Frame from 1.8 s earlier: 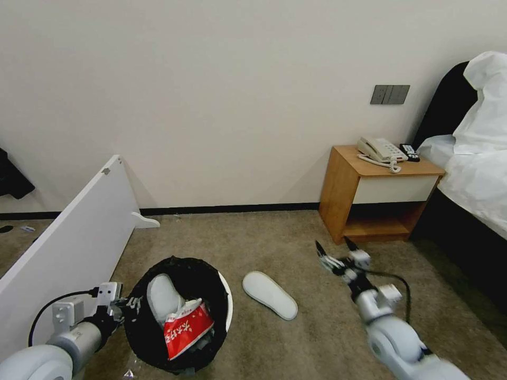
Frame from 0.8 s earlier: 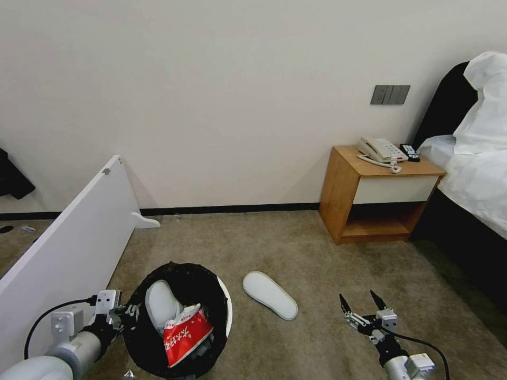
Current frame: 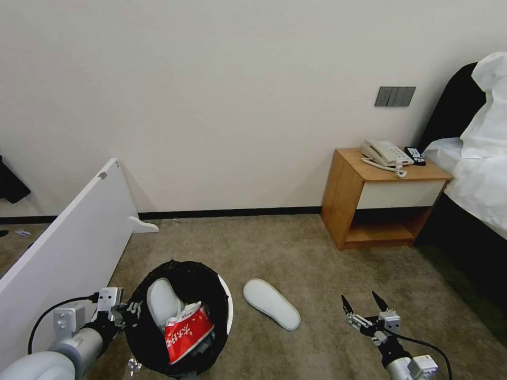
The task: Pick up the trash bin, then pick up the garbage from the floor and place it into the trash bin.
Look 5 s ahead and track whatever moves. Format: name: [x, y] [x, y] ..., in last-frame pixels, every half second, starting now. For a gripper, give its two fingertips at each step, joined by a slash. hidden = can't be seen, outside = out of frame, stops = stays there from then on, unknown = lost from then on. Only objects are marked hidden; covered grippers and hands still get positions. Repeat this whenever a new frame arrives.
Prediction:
trash bin with black liner: [179, 318] [179, 318] [180, 317] [178, 315] [175, 313] [171, 313] [171, 315] [169, 313] stops
white slipper: [272, 304] [273, 315] [275, 330] [274, 336] stops
robot's left gripper: [143, 298]/[143, 298] [143, 297]/[144, 297] [144, 296]/[145, 296] [142, 295]/[143, 295] [141, 295]/[141, 295] [136, 293]/[137, 293] [136, 296]/[137, 296] [132, 294]/[133, 294] stops
robot's right gripper: [374, 296]/[343, 299] [373, 296]/[342, 299] [371, 296]/[341, 300] [366, 296]/[336, 302] [364, 294]/[335, 300] [374, 301]/[345, 305] [355, 311]/[337, 313] [339, 316]/[319, 315] [329, 332]/[311, 329] [319, 349]/[301, 347] [310, 350]/[292, 349]

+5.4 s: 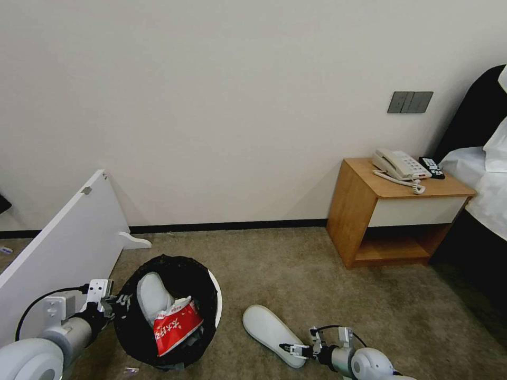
trash bin with black liner: [168, 312] [166, 312] [169, 313] [184, 317] [215, 322] [232, 317] [229, 318] [227, 319] stops
white slipper: [274, 336] [273, 337] [282, 322] [291, 285] [293, 225] [265, 217] [232, 249] [222, 273] [223, 283] stops
robot's left gripper: [133, 291]/[134, 291] [132, 291]/[133, 291] [133, 291]/[133, 291] [140, 291]/[141, 291] [181, 299]/[182, 300] [201, 287]/[202, 287] [198, 287]/[199, 287] [192, 289]/[193, 289] [198, 292]/[199, 292] stops
robot's right gripper: [301, 348]/[282, 347] [293, 350]/[283, 350] [289, 348]/[289, 348] [297, 305]/[297, 305] [311, 247]/[311, 247] [278, 246]/[278, 246] [247, 281]/[247, 282] [249, 294]/[249, 294] [247, 306]/[246, 307] [246, 297]/[244, 313] [254, 285]/[251, 322]

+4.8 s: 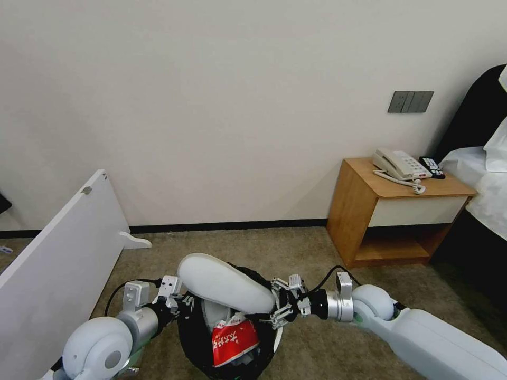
trash bin with black liner: [230, 322] [228, 322] [211, 314] [184, 306] [172, 303] [170, 303] [171, 304] [173, 305] stops
white slipper: [225, 283] [224, 285] [206, 278] [177, 273] [164, 270] [162, 271] [163, 272] [164, 272] stops
robot's left gripper: [198, 295]/[199, 295] [197, 294]/[197, 295] [183, 288]/[184, 288] [150, 286]/[151, 286] [137, 284]/[138, 283] [135, 286]/[136, 286] [136, 288]/[137, 288] [139, 288]/[140, 288] stops
robot's right gripper: [251, 288]/[248, 316] [256, 274]/[252, 310] [301, 224]/[282, 240] [385, 238]/[351, 241] [413, 277]/[374, 280] [406, 277]/[367, 279] [397, 277]/[360, 280] stops

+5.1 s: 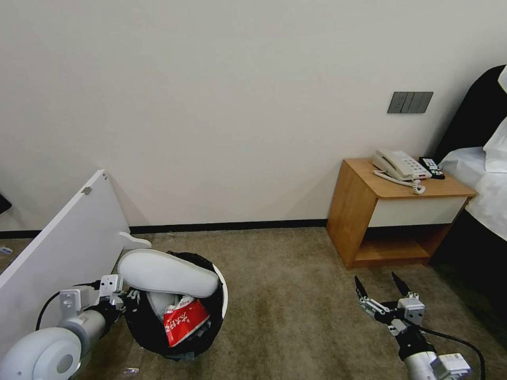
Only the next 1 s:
trash bin with black liner: [176, 306] [179, 310] [183, 317]
white slipper: [167, 273] [172, 277] [177, 283]
robot's left gripper: [142, 288]/[142, 288] [146, 289]/[147, 289] [151, 295]/[152, 295]
robot's right gripper: [394, 277]/[357, 280] [395, 279]/[360, 281] [406, 277]/[370, 278]

